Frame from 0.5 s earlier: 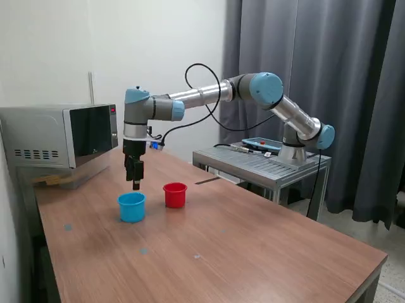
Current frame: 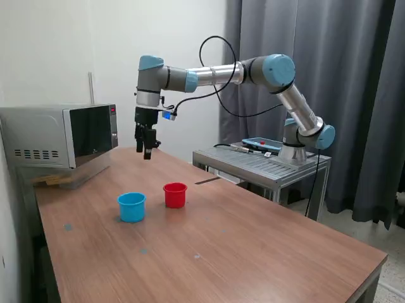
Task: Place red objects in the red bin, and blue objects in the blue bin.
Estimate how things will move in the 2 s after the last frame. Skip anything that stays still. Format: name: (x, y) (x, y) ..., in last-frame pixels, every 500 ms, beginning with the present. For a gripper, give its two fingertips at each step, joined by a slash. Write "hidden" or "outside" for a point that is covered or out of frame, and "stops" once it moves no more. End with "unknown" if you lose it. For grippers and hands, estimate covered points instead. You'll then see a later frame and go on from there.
gripper: (139, 153)/(147, 159) (161, 120)/(169, 124) (190, 99)/(201, 101) (221, 92)/(236, 94) (245, 88)/(263, 89)

